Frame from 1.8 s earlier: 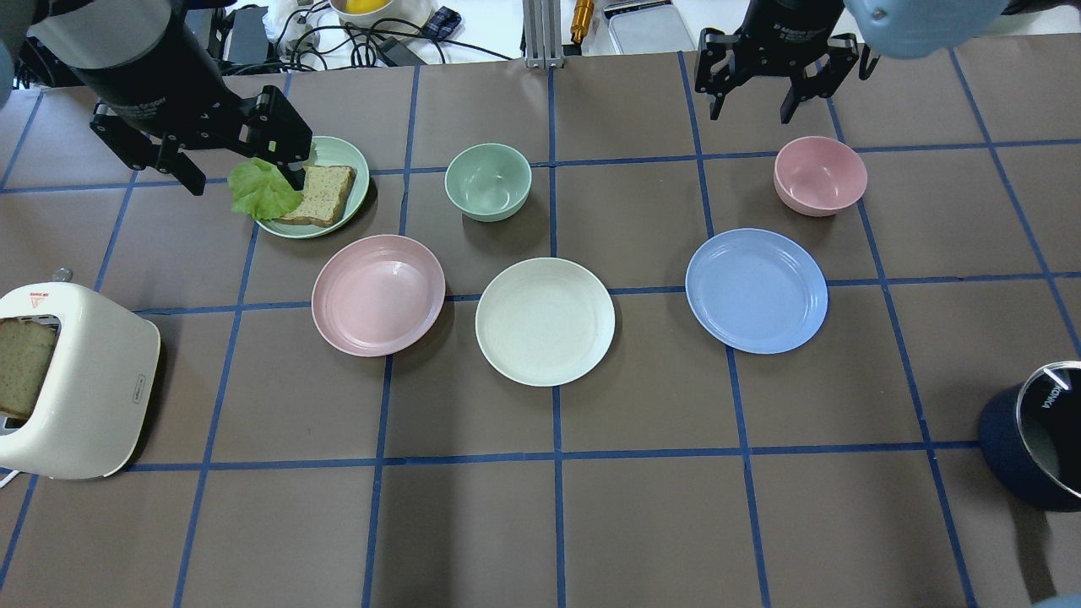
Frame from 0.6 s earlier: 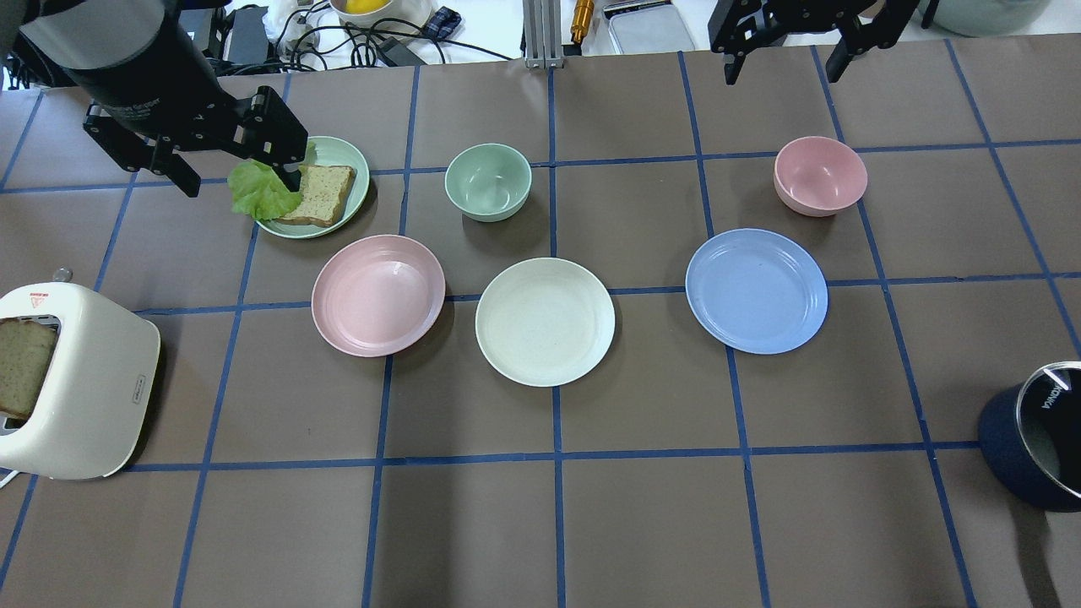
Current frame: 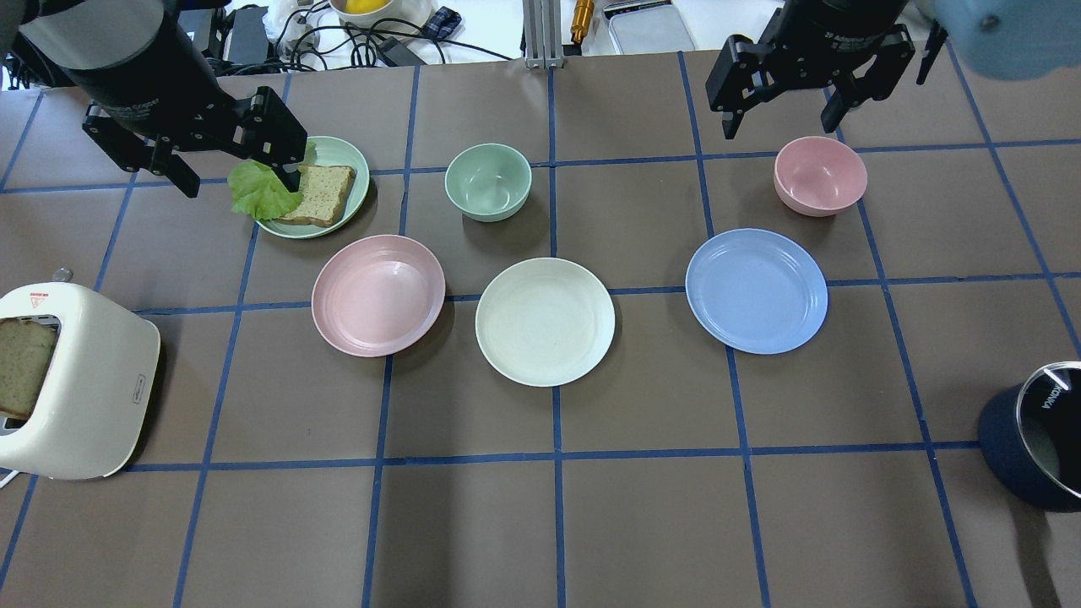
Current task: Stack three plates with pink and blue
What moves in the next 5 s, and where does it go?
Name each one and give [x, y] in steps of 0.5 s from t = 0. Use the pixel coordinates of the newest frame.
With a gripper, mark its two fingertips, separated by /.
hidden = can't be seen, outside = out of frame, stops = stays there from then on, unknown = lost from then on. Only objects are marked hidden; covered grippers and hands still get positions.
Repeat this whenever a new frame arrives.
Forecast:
robot's left gripper: [200, 190]/[293, 184] [203, 191]/[295, 185] [212, 194]/[303, 188] [247, 202]/[332, 187] [294, 226]/[370, 206] [346, 252]/[410, 230] [378, 269]/[436, 248] [413, 285]/[462, 270] [431, 284]/[455, 278] [438, 274]/[442, 274] [446, 269]/[450, 269]
robot's right gripper: [730, 131]/[821, 126] [735, 143]/[825, 136] [735, 148]/[825, 141] [737, 149]/[828, 141] [737, 153]/[828, 145] [739, 140]/[831, 132] [745, 137]/[835, 123] [772, 153]/[862, 142] [846, 152]/[923, 143] [842, 162]/[908, 160] [809, 205]/[866, 205]

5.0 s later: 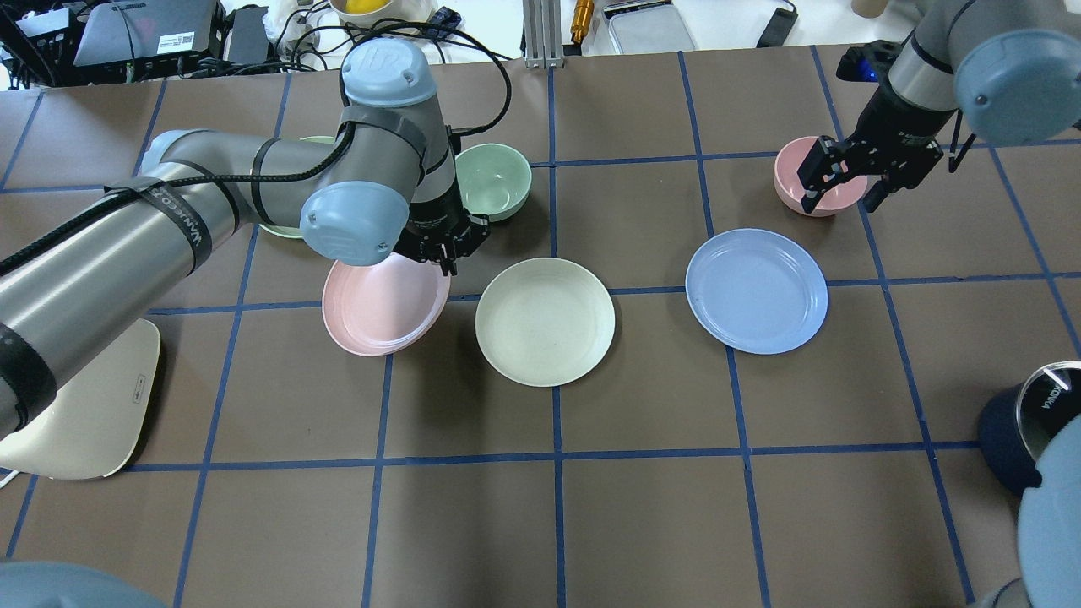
pink plate: [387, 294] [447, 297] [486, 302] [522, 307] [545, 314] stops
robot's left gripper: [447, 269]/[451, 268] [511, 268]/[514, 267] [581, 285]/[584, 285] [611, 298]/[615, 298] [612, 308]/[615, 308] [609, 313]/[613, 313] [585, 291]/[630, 294] [510, 208]/[583, 198] [370, 139]/[456, 116] [250, 175]/[344, 153] [210, 169]/[302, 151]
robot's right gripper: [808, 206]/[865, 206] [793, 230]/[848, 228] [787, 234]/[838, 231] [794, 248]/[840, 243] [808, 255]/[852, 250] [804, 270]/[844, 268] [806, 275]/[838, 273] [806, 277]/[836, 275] stops

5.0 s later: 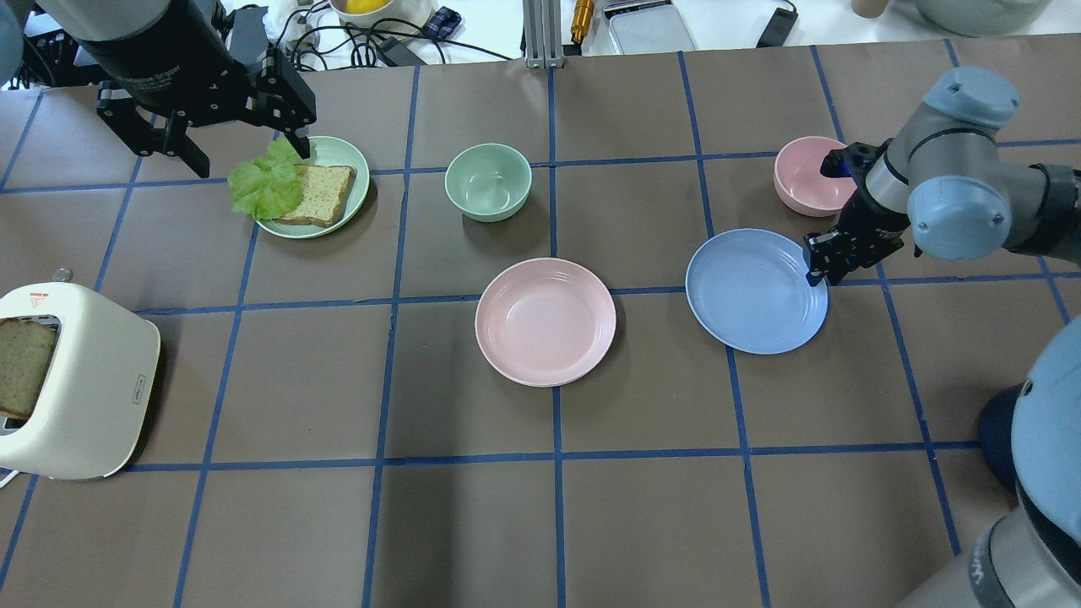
blue plate: [757, 291] [759, 289] [761, 285] [766, 262] [761, 247] [679, 238] [606, 233] [581, 254] [555, 274] [543, 285] [539, 289]
robot's right gripper: [810, 281]/[829, 280] [818, 281]/[826, 281] [824, 274]/[826, 274] [837, 255]/[839, 255] [817, 224]/[819, 224] [736, 224]/[738, 225] [675, 231]/[678, 232] [633, 249]/[636, 249] [618, 279]/[621, 279] [607, 289]/[609, 289] [605, 291]/[607, 291]

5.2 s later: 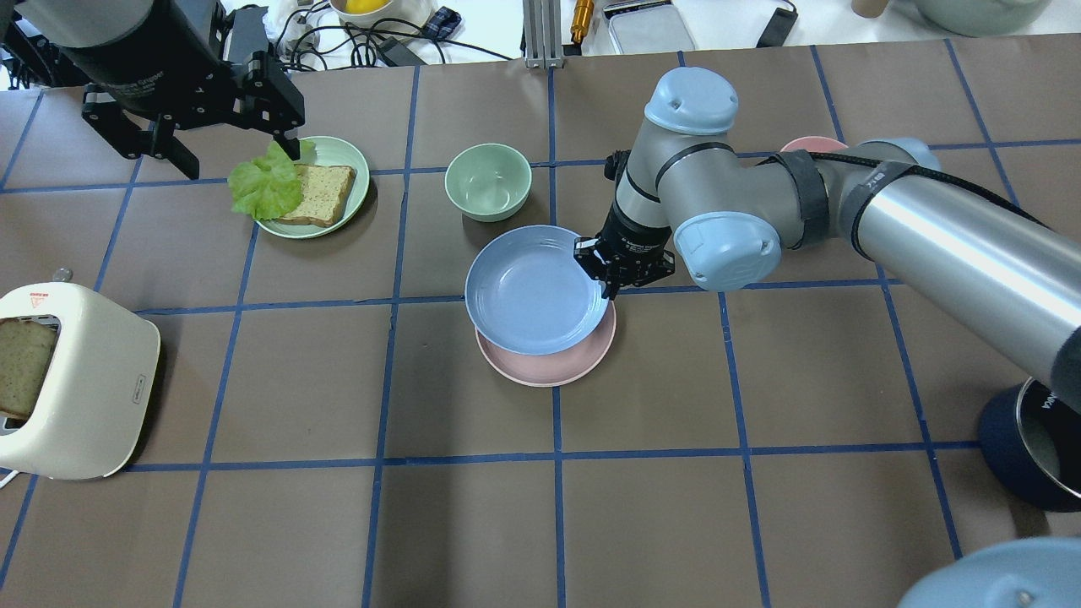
blue plate: [537, 291] [540, 304] [541, 310] [542, 311] [542, 306] [542, 303] [542, 305] [543, 311] stops
robot's right gripper: [606, 294]/[609, 294] [612, 310]/[614, 310] [611, 314]/[613, 315] [612, 314]/[614, 315] [610, 308]/[613, 308] [610, 306]/[612, 307] [611, 312]/[613, 312] [610, 316]/[615, 317] [594, 295]/[638, 302] [605, 226]/[672, 235] [653, 156]/[729, 157]

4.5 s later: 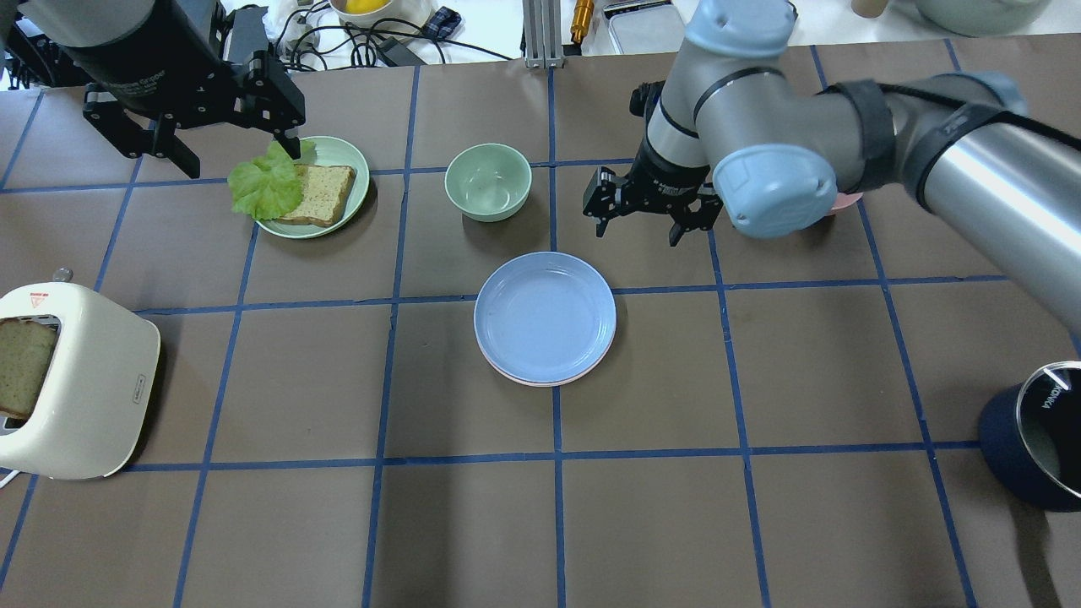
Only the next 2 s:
robot's right gripper: [602, 233]/[668, 242] [648, 160]/[724, 162] [721, 124]/[810, 123] [751, 135]/[847, 128] [750, 191]/[846, 183]

